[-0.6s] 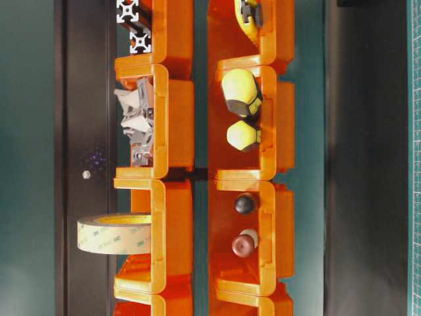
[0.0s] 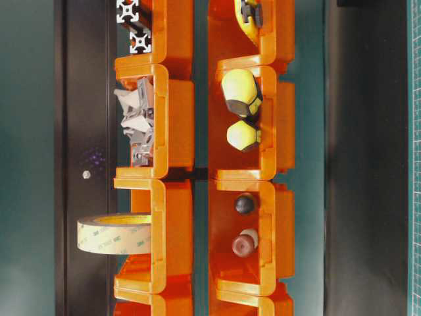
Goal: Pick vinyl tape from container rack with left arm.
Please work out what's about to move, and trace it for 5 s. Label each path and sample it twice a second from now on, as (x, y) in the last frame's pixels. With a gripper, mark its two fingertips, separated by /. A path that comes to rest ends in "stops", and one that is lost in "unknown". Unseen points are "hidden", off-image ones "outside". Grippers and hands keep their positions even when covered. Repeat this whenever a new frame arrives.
red vinyl tape roll: (135, 312) (135, 312) (135, 312) (135, 312) (126, 312) (82, 309) (38, 307) (22, 296) (107, 252) (398, 221) hidden
black robot gripper: outside outside outside outside outside outside outside outside (89, 278)/(141, 293) (393, 240)/(416, 265) (317, 255)/(326, 283)

